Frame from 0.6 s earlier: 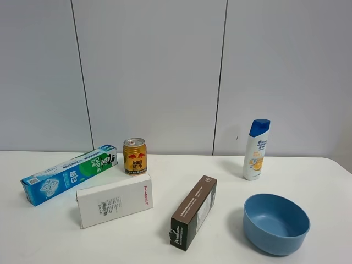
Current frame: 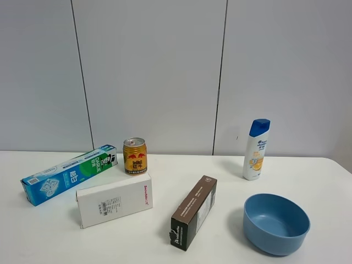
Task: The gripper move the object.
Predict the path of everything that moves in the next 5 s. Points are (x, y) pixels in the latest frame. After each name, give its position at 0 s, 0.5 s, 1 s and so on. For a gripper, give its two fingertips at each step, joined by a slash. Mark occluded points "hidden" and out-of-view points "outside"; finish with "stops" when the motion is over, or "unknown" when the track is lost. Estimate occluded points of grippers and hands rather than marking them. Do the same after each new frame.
black robot gripper: outside outside outside outside (8, 130)/(10, 126) (46, 136)/(48, 132) (97, 145)/(97, 139) (118, 176)/(116, 163) (122, 201)/(123, 181) (119, 207)/(120, 188) (114, 213)/(115, 194)

